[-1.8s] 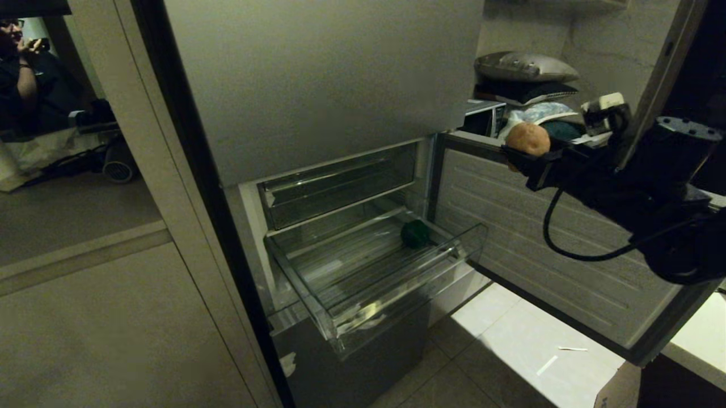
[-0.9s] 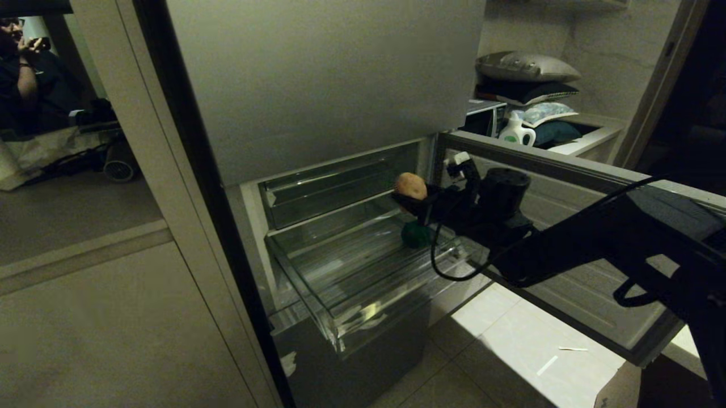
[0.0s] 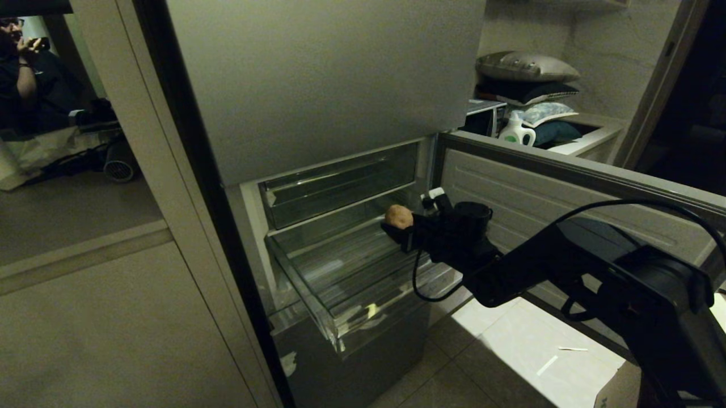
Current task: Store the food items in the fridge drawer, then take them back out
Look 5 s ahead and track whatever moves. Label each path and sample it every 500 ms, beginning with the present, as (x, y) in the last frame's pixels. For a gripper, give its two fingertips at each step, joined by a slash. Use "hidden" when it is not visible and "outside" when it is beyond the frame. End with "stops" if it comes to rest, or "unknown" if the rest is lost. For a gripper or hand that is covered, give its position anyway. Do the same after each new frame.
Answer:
brown potato: (399, 220) (380, 279) (367, 291) (354, 300) (346, 305) (343, 301) (334, 291) (323, 275) (328, 271) (338, 270) (347, 269)
green bell pepper: hidden hidden hidden hidden (415, 233) (413, 231) (404, 225) (391, 216) (396, 215) (406, 215) (416, 215)
clear plastic fridge drawer: (370, 274) (370, 274) (370, 274) (370, 274) (370, 274) (367, 272) (360, 264) (349, 253) (356, 250) (368, 250) (380, 250)
silver fridge door: (575, 238) (575, 238) (575, 238) (575, 238) (575, 238) (575, 238) (575, 238) (575, 238) (586, 239) (599, 241) (613, 243)
robot's right gripper: (383, 223)/(406, 213) (380, 224)/(408, 212) (423, 231)/(435, 227) (472, 287)/(473, 287) (454, 285)/(454, 284) (435, 271)/(436, 271) (406, 255)/(407, 255) (380, 240)/(381, 240) (397, 254)/(398, 254) (492, 285)/(492, 285) (545, 293)/(546, 293)

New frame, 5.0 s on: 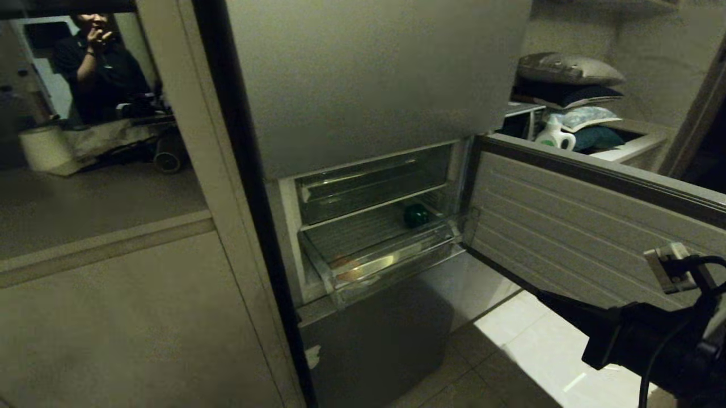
brown potato: (347, 269) (431, 272) (459, 274) (458, 269) (453, 261) (443, 247) (440, 244) (440, 244) (440, 244) (416, 243) (376, 241)
green bell pepper: (416, 215) (506, 229) (538, 235) (536, 231) (528, 226) hidden hidden hidden hidden hidden hidden
clear plastic fridge drawer: (380, 250) (478, 257) (512, 261) (511, 257) (507, 252) (500, 242) (498, 239) (498, 239) (498, 239) (471, 237) (426, 233)
silver fridge door: (613, 243) (701, 280) (725, 295) (725, 295) (725, 295) (725, 295) (725, 295) (725, 295) (725, 295) (704, 282) (669, 262)
robot's right gripper: (545, 293)/(546, 293) (573, 295)/(574, 295) (550, 321)/(552, 321) (511, 287)/(512, 287) (495, 258)/(496, 258) (482, 237)/(482, 237) (479, 237)/(480, 237) (521, 240)/(522, 240) (681, 258)/(682, 258) outside outside

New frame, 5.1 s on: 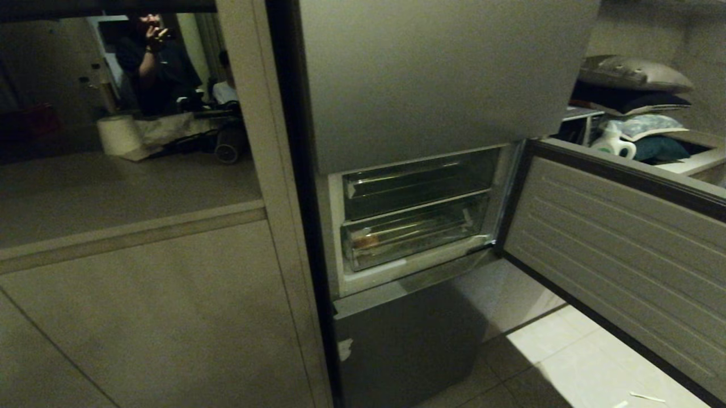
brown potato: (365, 240) (300, 248) (279, 250) stops
clear plastic fridge drawer: (414, 232) (345, 235) (323, 236) stops
silver fridge door: (659, 256) (578, 239) (554, 235) stops
robot's right gripper: outside outside outside outside outside outside outside (720, 245)/(720, 245) outside outside (721, 231)/(722, 231)

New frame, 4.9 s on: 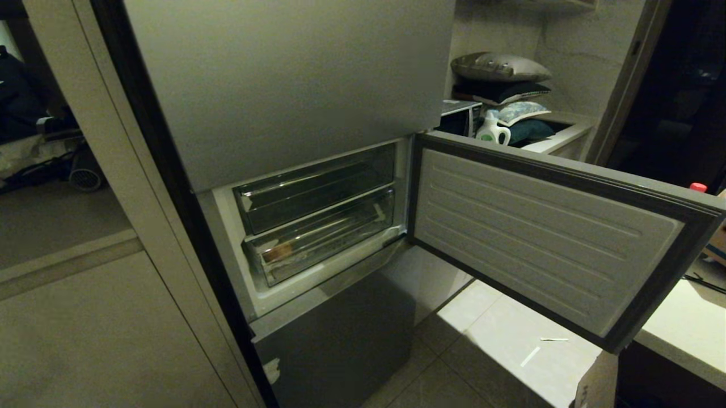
silver fridge door: (554, 235) (553, 237) (553, 239) (552, 242) (541, 254) (531, 265) (501, 277) (439, 283) (390, 273) (360, 254) (329, 234)
robot's right gripper: outside (701, 233)/(701, 233) (698, 239)/(698, 239) (699, 244)/(699, 244) (692, 261)/(692, 262) (655, 277)/(655, 277) (590, 288)/(590, 288) (492, 275)/(492, 275) (374, 225)/(375, 224) (312, 200)/(313, 200) (318, 207)/(319, 207)

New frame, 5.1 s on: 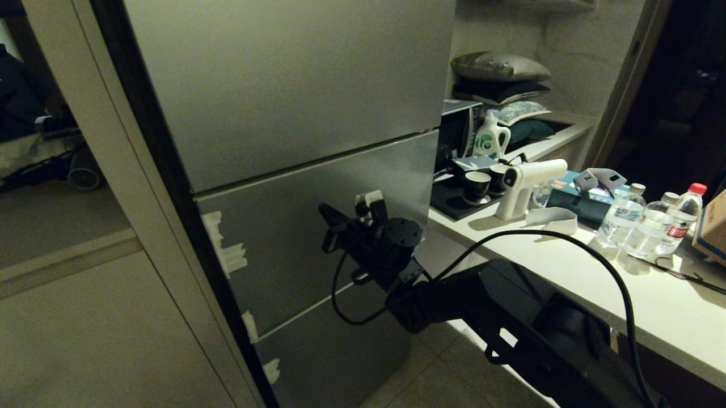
robot's left gripper: outside outside outside outside outside outside (133, 259)/(135, 258) (158, 232)/(160, 232) (181, 224)/(182, 223) (192, 223)/(194, 222) (205, 225)/(207, 224)
robot's right gripper: (322, 205)/(323, 204) (369, 192)/(370, 192) (632, 263)/(634, 262) outside outside stops

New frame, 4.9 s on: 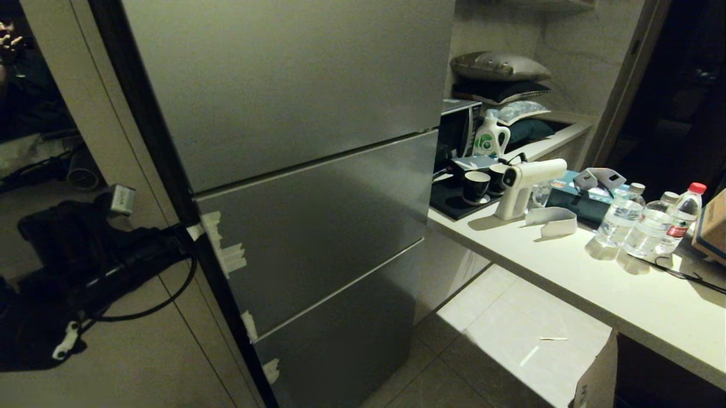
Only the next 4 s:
silver fridge door: (321, 229) (321, 229) (325, 234) (330, 240) (351, 258) (392, 280) (446, 266) (500, 250) (554, 235)
robot's left gripper: (203, 224)/(204, 223) (212, 227)/(213, 227) (228, 237)/(229, 236) (241, 249)/(242, 249) (263, 277)/(264, 277) (298, 313)/(299, 313) (273, 269)/(274, 270) (138, 270)/(141, 271) outside

